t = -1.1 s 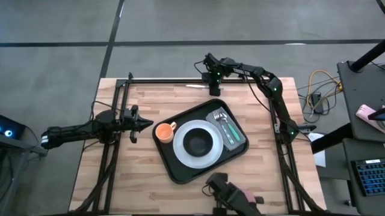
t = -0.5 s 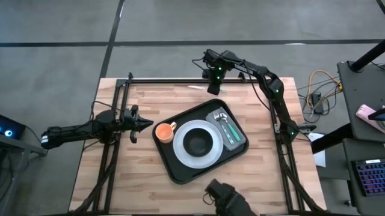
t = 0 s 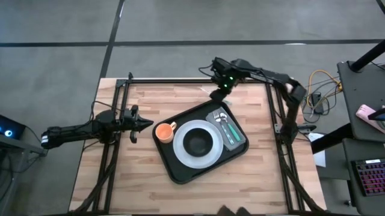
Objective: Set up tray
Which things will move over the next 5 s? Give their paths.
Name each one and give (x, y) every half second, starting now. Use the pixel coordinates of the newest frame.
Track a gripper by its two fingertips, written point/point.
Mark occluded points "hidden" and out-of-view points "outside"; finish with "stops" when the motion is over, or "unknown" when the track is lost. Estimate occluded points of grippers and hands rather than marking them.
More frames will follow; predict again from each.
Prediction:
table knife: (215, 95) (219, 112) (220, 127) (221, 131) (223, 133) (224, 136) stops
robot's right gripper: (218, 99)/(218, 99) (224, 115)/(224, 114) (228, 128)/(228, 128) (226, 132)/(226, 132) (223, 136)/(223, 136) (223, 138)/(225, 136) (208, 126)/(209, 123) (226, 128)/(226, 128) (240, 131)/(240, 131) (241, 127)/(241, 127) (240, 127)/(240, 127)

